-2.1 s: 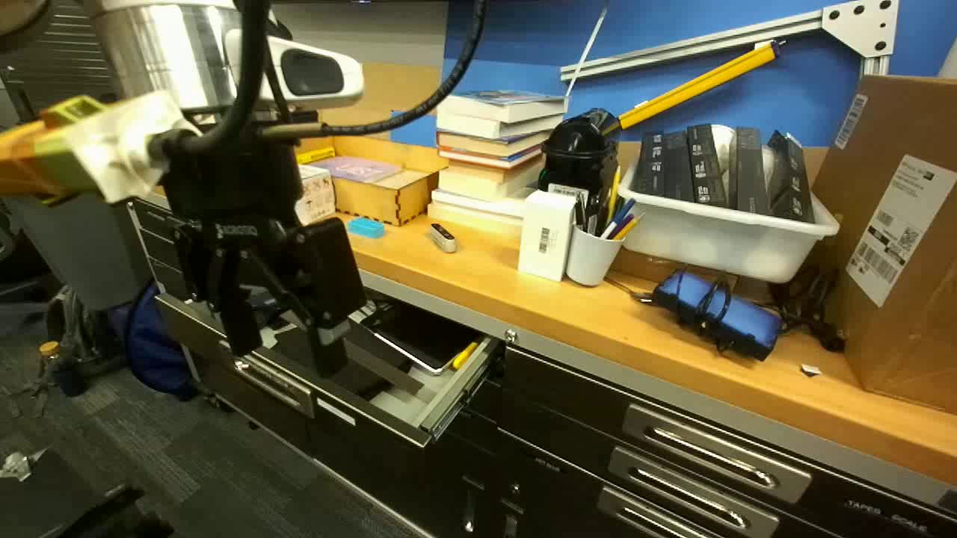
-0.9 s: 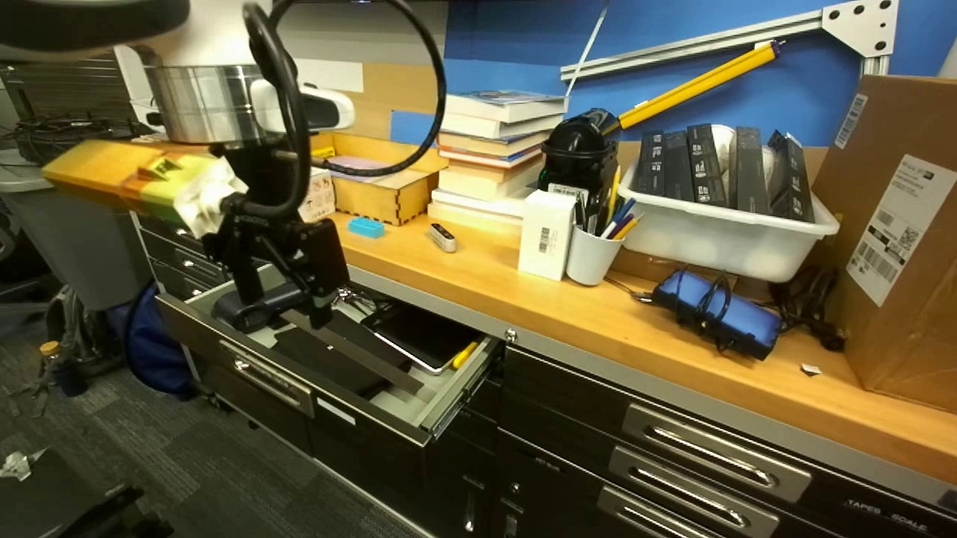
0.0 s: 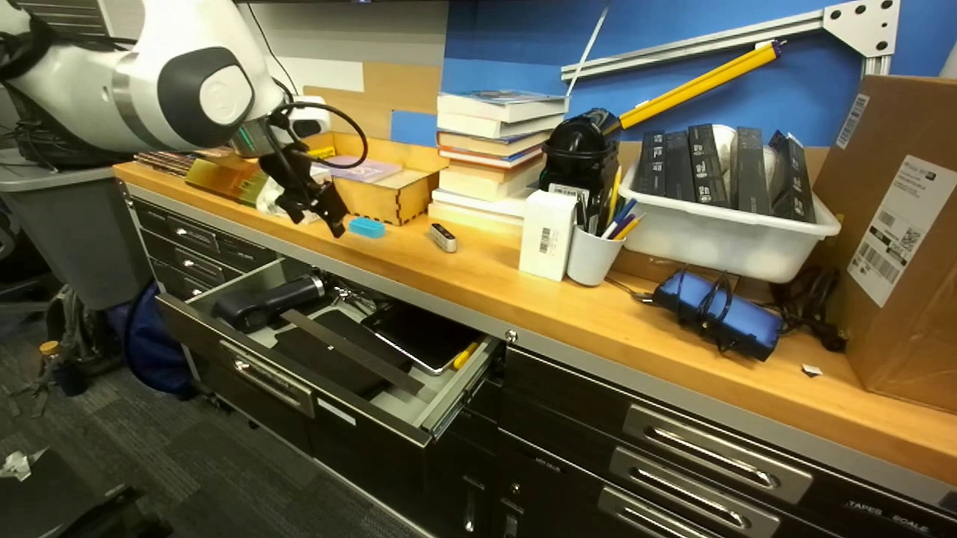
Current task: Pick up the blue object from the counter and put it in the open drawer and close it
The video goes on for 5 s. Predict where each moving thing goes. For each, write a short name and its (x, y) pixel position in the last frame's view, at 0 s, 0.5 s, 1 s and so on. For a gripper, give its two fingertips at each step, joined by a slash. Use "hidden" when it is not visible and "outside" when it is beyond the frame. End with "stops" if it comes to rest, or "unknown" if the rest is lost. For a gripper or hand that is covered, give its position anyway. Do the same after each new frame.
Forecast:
small blue block: (366, 227) (366, 227) (366, 227) (366, 227) (366, 227) (366, 227) (369, 226) (358, 237) (314, 298) (301, 332) (301, 344)
gripper: (339, 234)/(301, 222) (376, 202)/(343, 194) (365, 226)/(335, 219) (371, 230)/(343, 225) (376, 228)/(349, 223) (382, 228)/(355, 223) (383, 226)/(361, 222) (376, 237)/(353, 232) (331, 309)/(304, 299) (316, 325)/(288, 314) (317, 325)/(282, 313)

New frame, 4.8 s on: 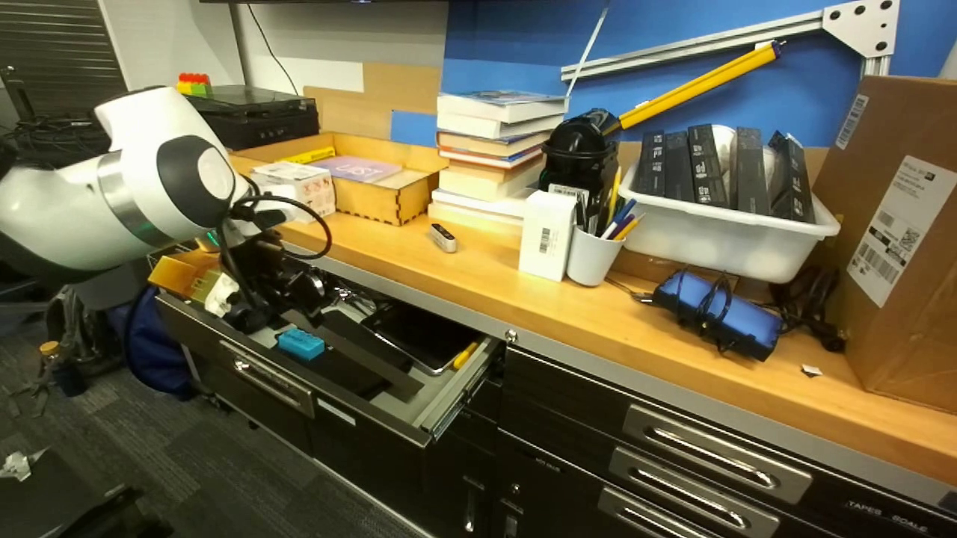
small blue block: (301, 344) (302, 344) (281, 357) (276, 361) (280, 359) (309, 336) (341, 315) (366, 299) hidden hidden hidden
black drawer with metal handle: (332, 356) (332, 356) (317, 369) (313, 373) (316, 371) (338, 352) (360, 338) (376, 327) (381, 323) stops
gripper: (317, 322)/(282, 310) (312, 356)/(279, 344) (295, 364)/(260, 347) (252, 397)/(217, 374) (264, 414)/(227, 389) (299, 396)/(262, 375) (331, 360)/(297, 346) (348, 328)/(317, 318) (345, 308)/(316, 300) (345, 300)/(318, 293) (330, 329)/(300, 323)

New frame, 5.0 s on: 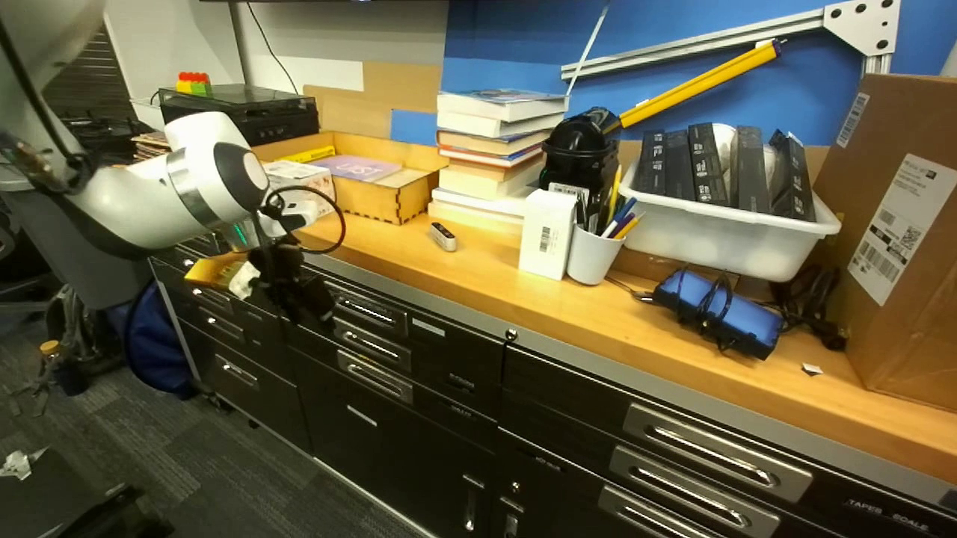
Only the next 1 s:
gripper: (330, 329)/(300, 323) (260, 330)/(221, 318) (254, 228)/(212, 216)

